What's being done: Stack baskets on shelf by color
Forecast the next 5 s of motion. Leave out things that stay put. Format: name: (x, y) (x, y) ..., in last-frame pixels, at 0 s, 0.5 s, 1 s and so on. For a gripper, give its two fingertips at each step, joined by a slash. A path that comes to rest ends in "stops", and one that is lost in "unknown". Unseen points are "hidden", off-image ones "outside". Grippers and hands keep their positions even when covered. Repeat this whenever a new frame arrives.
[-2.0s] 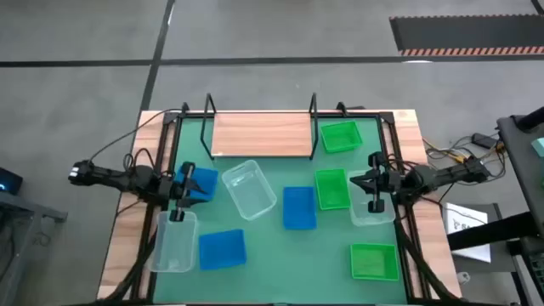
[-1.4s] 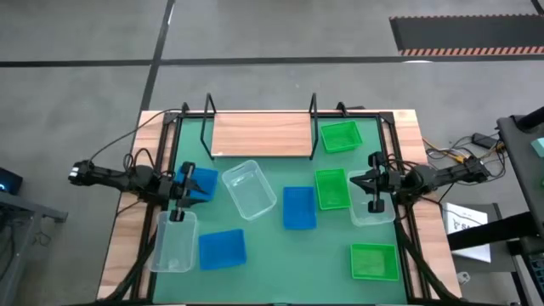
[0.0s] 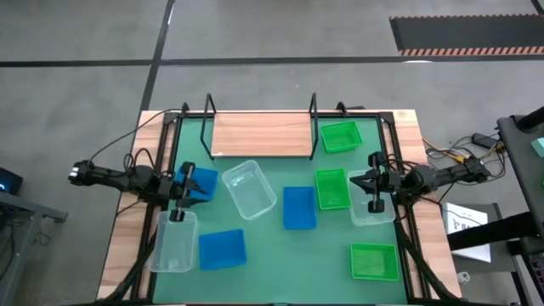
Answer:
robot's left gripper: (211, 198)/(210, 203) (211, 198)/(210, 203) (211, 198)/(210, 203) (211, 198)/(210, 203) (211, 198)/(210, 203) (211, 198)/(210, 203) (211, 198)/(210, 203) (211, 197)/(209, 202) (203, 191)/(202, 196) (201, 190)/(199, 195) (186, 181)/(185, 187)
robot's right gripper: (348, 181)/(348, 181) (348, 181)/(348, 181) (348, 181)/(348, 181) (348, 181)/(348, 181) (348, 181)/(348, 181) (348, 181)/(348, 181) (349, 180)/(349, 180) (353, 177)/(353, 177) (353, 177)/(353, 177) (352, 170)/(352, 170) (327, 173)/(327, 173)

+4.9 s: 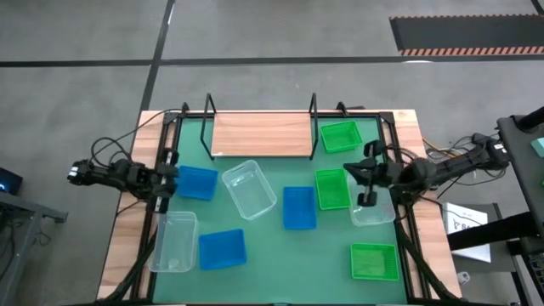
blue plastic basket: (299, 207) (299, 207) (299, 207) (299, 207) (299, 207) (299, 208) (299, 209) (295, 185) (290, 144) (295, 128) (295, 132)
robot's left gripper: (186, 181)/(185, 187) (177, 176)/(175, 182) stops
robot's right gripper: (334, 170)/(334, 170) (300, 192)/(300, 192) (293, 205)/(293, 204) (299, 228)/(299, 220) (298, 235)/(298, 226) (293, 234)/(293, 229) (294, 232)/(294, 232) (285, 212)/(285, 212) (276, 155)/(276, 155) (285, 142)/(285, 142) (286, 146)/(286, 146)

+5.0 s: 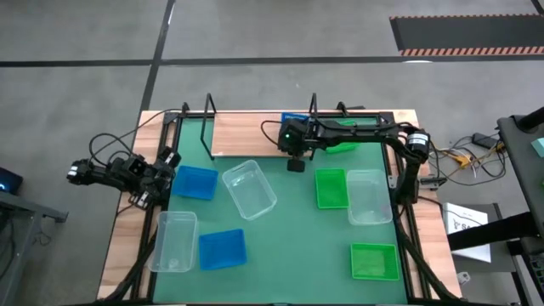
robot's left gripper: (177, 176)/(174, 181) (176, 176)/(173, 181) (175, 175)/(172, 181) (197, 168)/(195, 173) (236, 175)/(235, 181) (283, 196)/(283, 202) (317, 206)/(318, 211) (325, 205)/(326, 211) (337, 201)/(339, 213) (331, 200)/(334, 212) (332, 207)/(332, 209)
robot's right gripper: (286, 146)/(286, 146) (286, 146)/(287, 143) (287, 155)/(289, 148) (299, 196)/(298, 191) (320, 180)/(320, 178) (337, 183)/(337, 181) (345, 182)/(345, 181) (354, 185)/(354, 183) stops

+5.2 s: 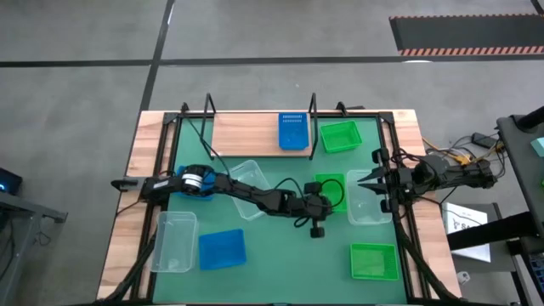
green plastic basket: (331, 193) (315, 185) (282, 159) (258, 128) (254, 123) (248, 126) (242, 128) stops
robot's left gripper: (333, 212)/(333, 212) (318, 216)/(318, 216) (274, 181)/(274, 181) (261, 142)/(261, 142) (260, 140)/(260, 140) (250, 141)/(250, 142) (246, 135)/(247, 141) (266, 125)/(267, 128) (261, 124)/(261, 125) (250, 122)/(250, 122) (262, 120)/(262, 120)

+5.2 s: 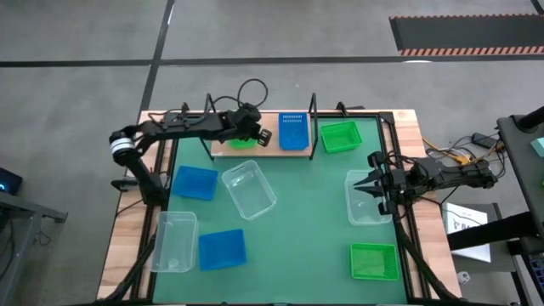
green plastic basket: (242, 129) (241, 129) (231, 127) (227, 128) stops
robot's left gripper: (258, 127)/(258, 127) (260, 126)/(260, 126) (246, 127)/(246, 127) (238, 126)/(238, 126) (229, 134)/(229, 134) (226, 138)/(226, 138) (227, 143)/(227, 143) (229, 148)/(229, 148) (245, 177)/(245, 177) (266, 219)/(266, 219) (246, 202)/(246, 202)
robot's right gripper: (351, 189)/(350, 188) (351, 189)/(350, 188) (351, 189)/(350, 188) (351, 189)/(350, 188) (351, 189)/(350, 188) (351, 189)/(350, 188) (351, 189)/(350, 188) (351, 189)/(350, 188) (351, 189)/(350, 188) (344, 190)/(343, 186) (311, 199)/(308, 190)

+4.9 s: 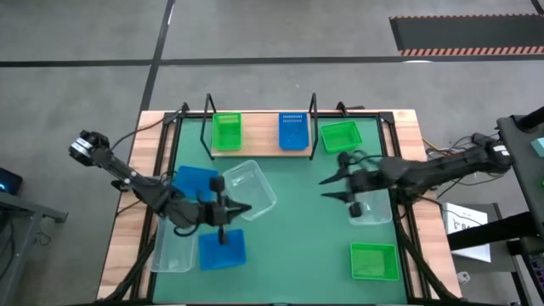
clear plastic container: (249, 190) (249, 190) (249, 190) (249, 190) (251, 191) (256, 194) (258, 144) (261, 128) stops
robot's left gripper: (251, 206)/(251, 206) (233, 193)/(233, 193) (225, 187)/(225, 187) (225, 186)/(225, 186) stops
robot's right gripper: (319, 195)/(317, 186) (281, 211)/(279, 203) (265, 216)/(263, 208) (261, 215)/(259, 208) (260, 216)/(260, 216) (262, 210)/(262, 210) (260, 162)/(260, 162) (259, 143)/(259, 143) (258, 147)/(258, 147) (257, 149)/(257, 146) (261, 150)/(262, 143)

